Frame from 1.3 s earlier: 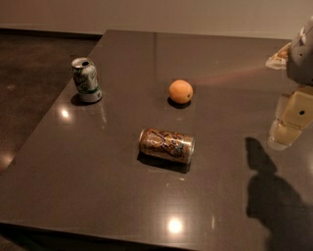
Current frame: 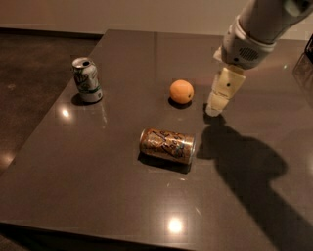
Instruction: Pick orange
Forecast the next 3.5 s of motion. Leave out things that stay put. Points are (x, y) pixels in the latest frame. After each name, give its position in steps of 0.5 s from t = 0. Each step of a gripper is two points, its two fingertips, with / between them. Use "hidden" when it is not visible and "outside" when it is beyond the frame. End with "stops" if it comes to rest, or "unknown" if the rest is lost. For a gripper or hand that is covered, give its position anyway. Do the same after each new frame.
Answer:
orange: (181, 92) (181, 92) (181, 92) (181, 92) (180, 92) (180, 83) (180, 68) (180, 57)
robot gripper: (211, 113)/(216, 57) (192, 108)/(199, 61) (181, 109)/(189, 67) (174, 110)/(182, 75) (171, 105)/(175, 86) (171, 95)/(175, 76) (172, 81)/(176, 62) (173, 71)/(177, 51)

